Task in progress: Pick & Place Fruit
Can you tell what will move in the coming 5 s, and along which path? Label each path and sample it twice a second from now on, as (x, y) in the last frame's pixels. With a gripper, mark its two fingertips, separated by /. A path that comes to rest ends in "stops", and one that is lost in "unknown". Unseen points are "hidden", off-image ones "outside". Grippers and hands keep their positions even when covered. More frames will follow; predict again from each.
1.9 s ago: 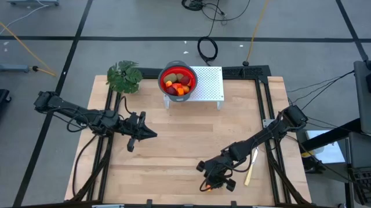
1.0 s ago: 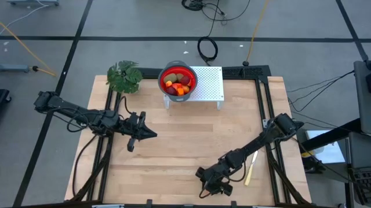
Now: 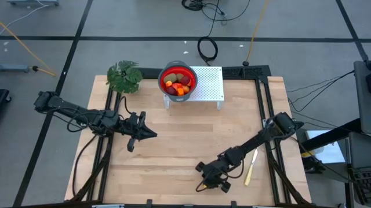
orange fruit piece: (205, 185) (199, 174) (192, 151) (186, 118) (185, 101) (186, 102) (186, 108) stops
robot's left gripper: (157, 136)/(157, 136) (157, 136)/(157, 136) (157, 135)/(157, 136) (158, 128)/(158, 129) (158, 120)/(157, 121) (160, 115)/(159, 118) (174, 108)/(175, 116) (180, 103)/(184, 109) (185, 105)/(188, 110) (190, 106)/(194, 112) (191, 107)/(193, 111)
robot's right gripper: (207, 189)/(204, 186) (199, 180)/(197, 176) (192, 157)/(191, 153) (183, 121)/(182, 117) (183, 101)/(183, 101) (184, 104)/(183, 103) (184, 113)/(184, 109) (184, 107)/(184, 103) (186, 109)/(186, 106) stops

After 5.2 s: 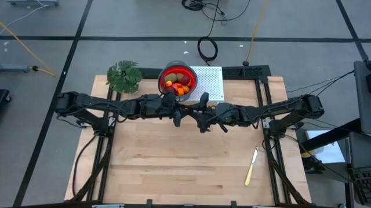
orange fruit piece: (187, 109) (187, 109) (185, 107) (180, 95) (174, 81) (174, 82) stops
robot's left gripper: (191, 108)/(193, 110) (191, 108)/(193, 111) (190, 110)/(191, 113) (186, 95)/(187, 98) (177, 78)/(179, 81) (176, 81)/(178, 85) (176, 82)/(179, 85) (175, 80)/(179, 84) (171, 75)/(176, 81) (167, 84)/(169, 88) (165, 98)/(165, 98)
robot's right gripper: (186, 112)/(186, 107) (187, 113)/(187, 106) (193, 107)/(194, 99) (202, 118)/(202, 114) (202, 125)/(202, 125) (198, 129)/(198, 129) (198, 129)/(198, 129) (198, 128)/(198, 128) (206, 130)/(206, 130) (224, 139)/(224, 139) (236, 155)/(236, 155)

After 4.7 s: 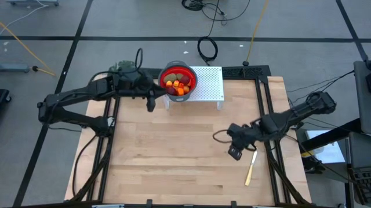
knife with yellow handle: (252, 166) (252, 166) (252, 166) (252, 166) (252, 166) (252, 166) (251, 166) (246, 166) (240, 164) (234, 160) (234, 158)
robot's left gripper: (167, 89)/(168, 91) (163, 103)/(163, 103) (161, 108)/(161, 108) (161, 108)/(161, 109) (160, 112)/(160, 113) stops
robot's right gripper: (230, 146)/(230, 146) (240, 162)/(240, 162) (250, 174)/(250, 174) (250, 178)/(254, 177) (245, 178)/(254, 177) (246, 177)/(253, 177) (246, 176)/(253, 176) (247, 178)/(249, 177) (240, 173)/(242, 173) (236, 167)/(237, 167) (237, 164)/(237, 164)

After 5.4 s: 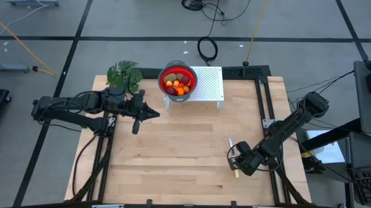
knife with yellow handle: (234, 158) (234, 158) (234, 158) (234, 158) (234, 158) (234, 157) (233, 153) (226, 142) (221, 131) (219, 120) (217, 109)
robot's left gripper: (160, 114)/(160, 115) (160, 114)/(160, 115) (160, 114)/(160, 115) (159, 116)/(159, 116) (159, 116)/(159, 117) (159, 116)/(159, 117) (159, 116)/(159, 116) (157, 115)/(157, 116) (147, 110)/(147, 111) stops
robot's right gripper: (236, 165)/(236, 165) (233, 167)/(239, 165) (233, 170)/(240, 169) (233, 171)/(240, 170) (235, 168)/(242, 167) (240, 165)/(243, 164) (236, 160)/(238, 159) (232, 155)/(234, 154) (220, 146)/(221, 145) (217, 136)/(216, 134) (215, 130)/(214, 128)

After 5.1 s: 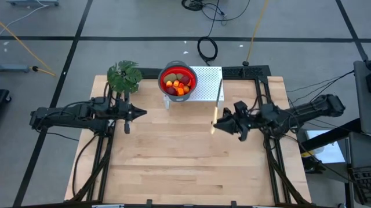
knife with yellow handle: (217, 107) (213, 98) (210, 90) (208, 85) stops
robot's right gripper: (213, 126)/(212, 124) (209, 103)/(209, 102) (208, 95)/(209, 94) (208, 97)/(210, 97) (211, 93)/(213, 93) (208, 98)/(210, 98) (210, 94)/(212, 94) (210, 93)/(213, 93) (211, 94)/(214, 94) (210, 94)/(212, 94) (207, 93)/(211, 93)

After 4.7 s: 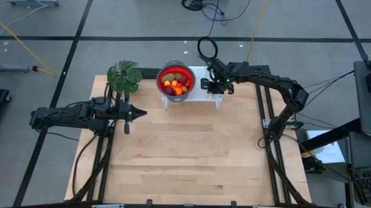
robot's left gripper: (147, 112)/(147, 113) (147, 112)/(147, 113) (147, 112)/(147, 113) (147, 113)/(147, 114) (147, 113)/(147, 114) (147, 113)/(147, 114) (147, 113)/(147, 114) (147, 111)/(147, 112) (148, 114)/(148, 115) (147, 120)/(147, 121) (139, 118)/(138, 118)
robot's right gripper: (208, 93)/(211, 94) (207, 93)/(211, 93) (209, 89)/(213, 90) (215, 85)/(215, 85) (219, 92)/(219, 92) (237, 105)/(237, 105) (245, 107)/(245, 107) (239, 109)/(239, 109) (236, 111)/(236, 110) stops

